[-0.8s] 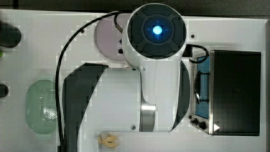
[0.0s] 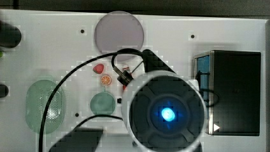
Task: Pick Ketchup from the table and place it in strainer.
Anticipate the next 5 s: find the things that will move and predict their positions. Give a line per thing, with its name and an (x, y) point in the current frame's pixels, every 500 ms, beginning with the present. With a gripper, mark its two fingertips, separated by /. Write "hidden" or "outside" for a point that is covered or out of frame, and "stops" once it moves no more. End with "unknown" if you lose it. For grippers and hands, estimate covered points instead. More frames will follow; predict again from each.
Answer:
red ketchup bottle: (128, 84) hidden hidden (128, 84) (130, 84) (131, 83) (130, 82) (113, 83) (79, 91) (46, 99) (43, 101)
gripper: (154, 104)/(130, 82) (142, 92)/(119, 83) (141, 89)/(119, 89) (141, 91)/(121, 93) (138, 95)/(120, 97) (136, 94)/(121, 96) (136, 95)/(123, 96) (130, 90)/(115, 93) (85, 92)/(66, 94) (44, 112)/(26, 113) (41, 113)/(23, 113)

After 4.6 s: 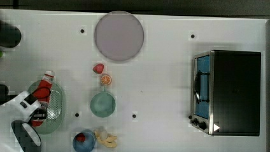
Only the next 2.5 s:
gripper: (42, 113)/(24, 114) (43, 113)/(24, 113) (52, 110)/(32, 107) (55, 97)/(32, 93) (103, 85)/(81, 72) (160, 98)/(141, 75)

